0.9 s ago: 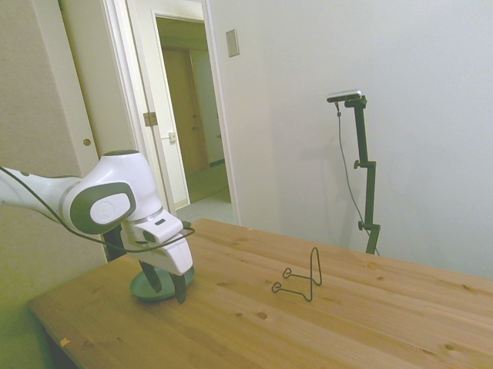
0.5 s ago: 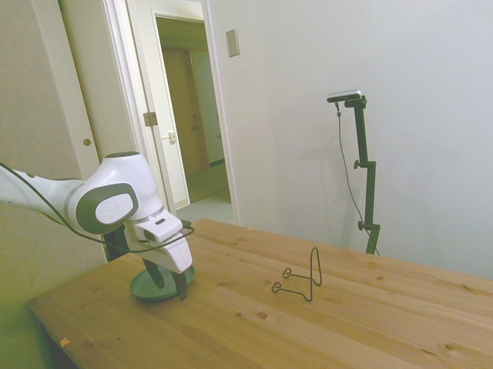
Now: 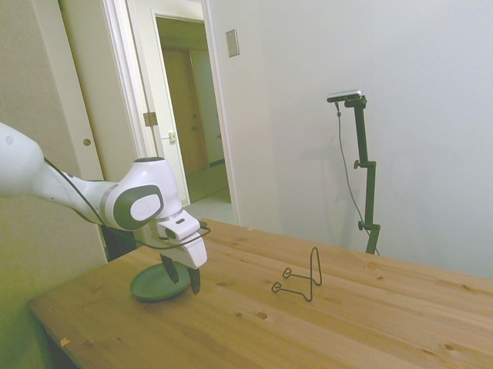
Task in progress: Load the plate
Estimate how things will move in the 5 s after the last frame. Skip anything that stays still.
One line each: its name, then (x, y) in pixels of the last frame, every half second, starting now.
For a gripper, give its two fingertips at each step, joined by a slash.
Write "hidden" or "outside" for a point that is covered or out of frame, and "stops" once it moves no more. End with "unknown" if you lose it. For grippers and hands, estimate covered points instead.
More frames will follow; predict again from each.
green plate: (162, 281) (162, 281) (162, 281) (162, 281) (162, 281) (161, 281) (161, 281) (163, 279) (176, 268) (216, 254) (261, 238)
gripper: (196, 290)/(178, 280) (199, 294)/(181, 283) (193, 295)/(177, 281) (194, 293)/(178, 279) (190, 294)/(176, 281) (186, 292)/(180, 286) (183, 288)/(183, 287) (181, 278)/(181, 278) (192, 261)/(192, 261) (236, 240)/(236, 240) (278, 216)/(278, 216)

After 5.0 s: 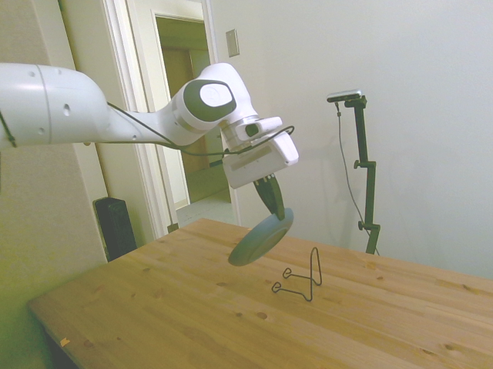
green plate: (261, 238) (269, 233) (277, 229) (291, 234) (289, 241) (290, 246) (293, 249) (296, 248) (300, 248) (304, 252) (304, 257)
gripper: (278, 216)/(278, 216) (299, 213)/(299, 213) (291, 201)/(291, 201) (306, 202)/(306, 202) (301, 212)/(301, 212) (299, 219)/(299, 219) (305, 218)/(305, 218) (307, 217)/(307, 217) (311, 217)/(311, 217) (312, 216)/(312, 216) (310, 212)/(304, 219)

